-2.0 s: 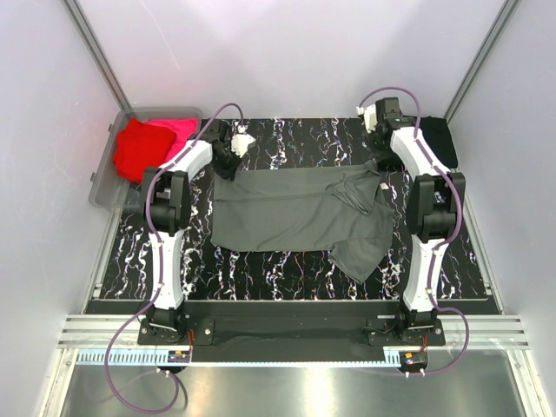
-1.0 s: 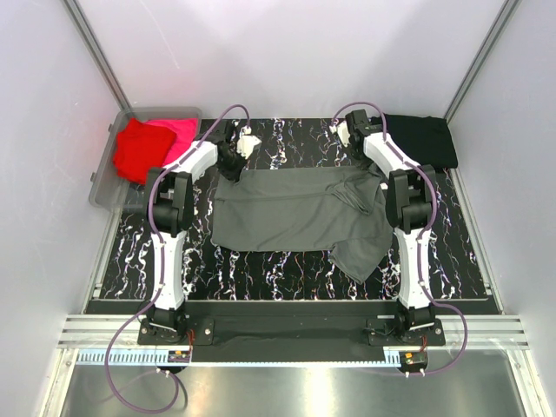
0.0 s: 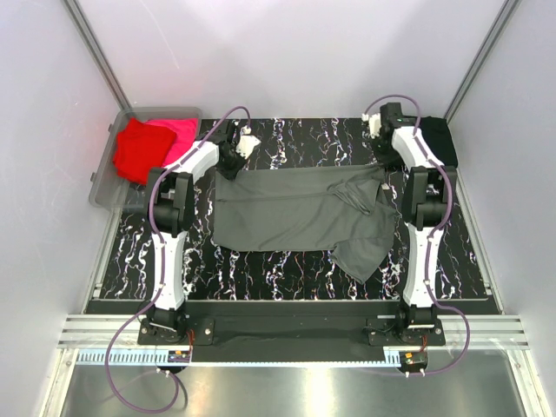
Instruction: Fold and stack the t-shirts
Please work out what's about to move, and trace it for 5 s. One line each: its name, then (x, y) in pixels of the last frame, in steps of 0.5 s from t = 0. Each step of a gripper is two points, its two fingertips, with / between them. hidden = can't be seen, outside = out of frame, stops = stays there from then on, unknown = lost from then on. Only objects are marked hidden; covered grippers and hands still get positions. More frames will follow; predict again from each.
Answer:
robot's right gripper: (382, 166)/(382, 166) (377, 173)/(377, 173) (383, 170)/(383, 170) (389, 170)/(389, 170) (378, 155)/(385, 153) (377, 158)/(381, 155) (377, 168)/(380, 166) (375, 171)/(378, 169) (380, 171)/(383, 169) (385, 168)/(390, 166) (387, 155)/(394, 152)

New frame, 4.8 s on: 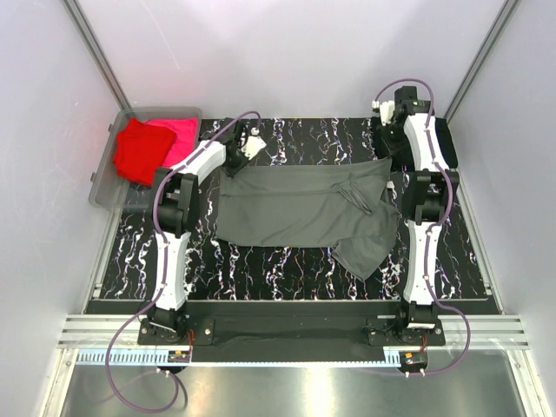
robot's left gripper: (231, 174)/(231, 174) (232, 177)/(232, 177) (234, 183)/(234, 183) (234, 186)/(234, 186) (234, 186)/(234, 186) (235, 187)/(235, 187) (234, 187)/(234, 187) (235, 187)/(235, 187) (235, 184)/(235, 184) (234, 180)/(234, 180) (229, 176)/(229, 176)
robot's right gripper: (389, 157)/(394, 154) (379, 163)/(385, 160) (349, 183)/(354, 179) (346, 190)/(351, 186) (346, 188)/(351, 184) (347, 188)/(352, 183) (347, 188)/(348, 187) (337, 194)/(337, 194) (334, 198)/(338, 193) (361, 173)/(366, 170) (369, 186)/(374, 184)

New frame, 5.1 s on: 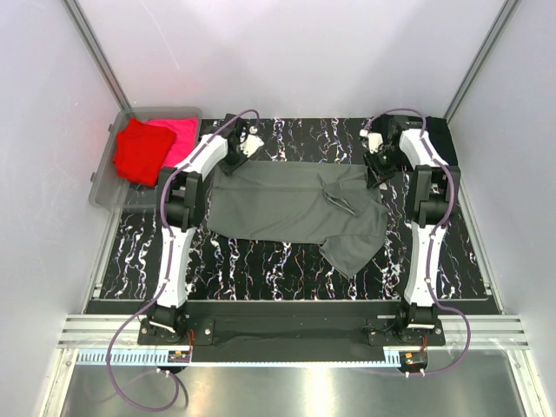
grey t-shirt: (303, 209) (304, 203) (305, 198) stops
robot's left gripper: (227, 174)/(227, 174) (227, 167)/(227, 167) (238, 147)/(239, 148) (237, 175)/(237, 176) (236, 170)/(237, 171) (234, 172)/(235, 173) (225, 205)/(227, 207) (221, 218)/(223, 220) (221, 218)/(223, 220) (219, 218)/(221, 220) (215, 218)/(217, 221)
robot's right gripper: (368, 189)/(373, 187) (368, 177)/(374, 175) (367, 166)/(373, 161) (345, 182)/(350, 178) (340, 192)/(344, 189) (333, 198)/(337, 194) (353, 231)/(356, 224) (362, 264)/(361, 253) (355, 266)/(353, 254) (351, 268)/(348, 257) (347, 262)/(346, 259)

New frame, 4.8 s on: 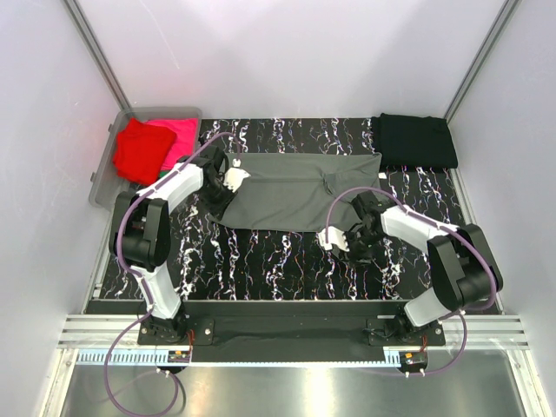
grey t-shirt: (305, 198) (305, 198) (305, 198) (305, 198) (305, 198) (305, 197) (305, 197) (305, 197) (301, 195) (297, 188) (296, 184)
robot's left gripper: (218, 218)/(221, 220) (203, 224)/(206, 228) (206, 222)/(208, 225) (214, 200)/(217, 203) (211, 208)/(213, 210) (216, 224)/(218, 227) (224, 220)/(226, 225) (225, 220)/(225, 220) (222, 218)/(222, 218) (219, 213)/(219, 213) (223, 204)/(223, 204)
robot's right gripper: (350, 268)/(347, 259) (347, 260)/(347, 260) (349, 260)/(349, 260) (349, 258)/(349, 258) (349, 258)/(349, 257) (348, 256)/(348, 256) (348, 256)/(348, 256) (348, 256)/(348, 256) (354, 234)/(354, 234) (362, 195)/(362, 195) (361, 166)/(361, 166)

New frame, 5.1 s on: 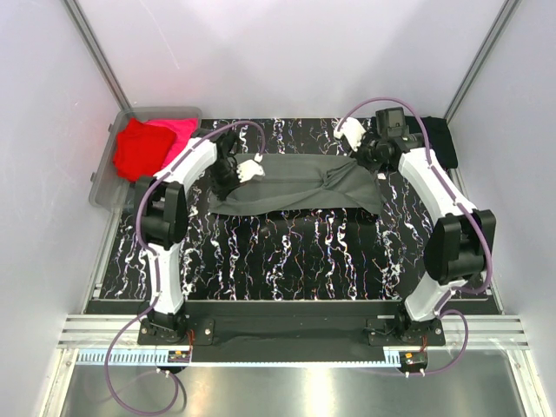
robot's left gripper: (223, 201)/(223, 201) (223, 189)/(223, 189) (225, 176)/(225, 176) (226, 172)/(226, 173) (221, 163)/(225, 168) (222, 193)/(225, 197) (222, 193)/(225, 196) (222, 191)/(225, 195) (222, 191)/(225, 195) (222, 191)/(225, 195) (222, 186)/(225, 189)
robot's right gripper: (360, 162)/(360, 162) (357, 154)/(357, 154) (355, 151)/(355, 151) (352, 148)/(352, 148) (362, 141)/(369, 133) (383, 182)/(391, 177) (369, 202)/(379, 197) (370, 202)/(378, 198) (374, 200)/(374, 200) (387, 188)/(387, 188) (387, 183)/(393, 180)

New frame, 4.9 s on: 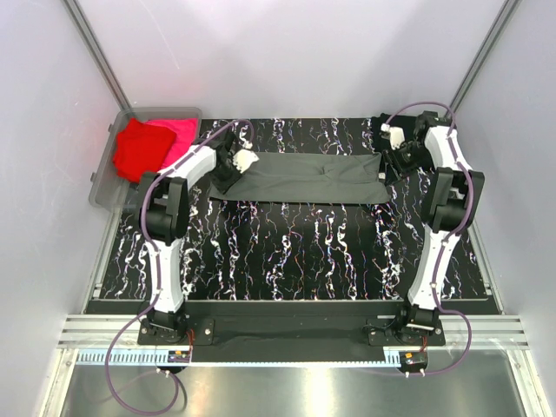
grey t-shirt: (299, 178) (299, 178) (299, 178) (292, 191) (291, 216) (292, 215) (294, 213) (295, 214) (295, 213) (296, 213) (299, 209)
robot's left gripper: (222, 189)/(225, 192) (218, 185)/(222, 193) (221, 193)/(222, 197) (220, 226)/(220, 226) (256, 270)/(256, 270) (277, 286)/(277, 286) (314, 269)/(314, 273) (317, 240)/(317, 248) (281, 259)/(281, 263) (287, 259)/(288, 262) (296, 249)/(298, 253)
robot's right gripper: (386, 186)/(392, 182) (386, 174)/(393, 170) (385, 177)/(393, 174) (378, 180)/(384, 177) (346, 198)/(351, 195) (333, 186)/(338, 184) (317, 173)/(325, 168) (328, 159)/(338, 153) (326, 180)/(335, 175) (321, 180)/(330, 176) (318, 175)/(327, 169)

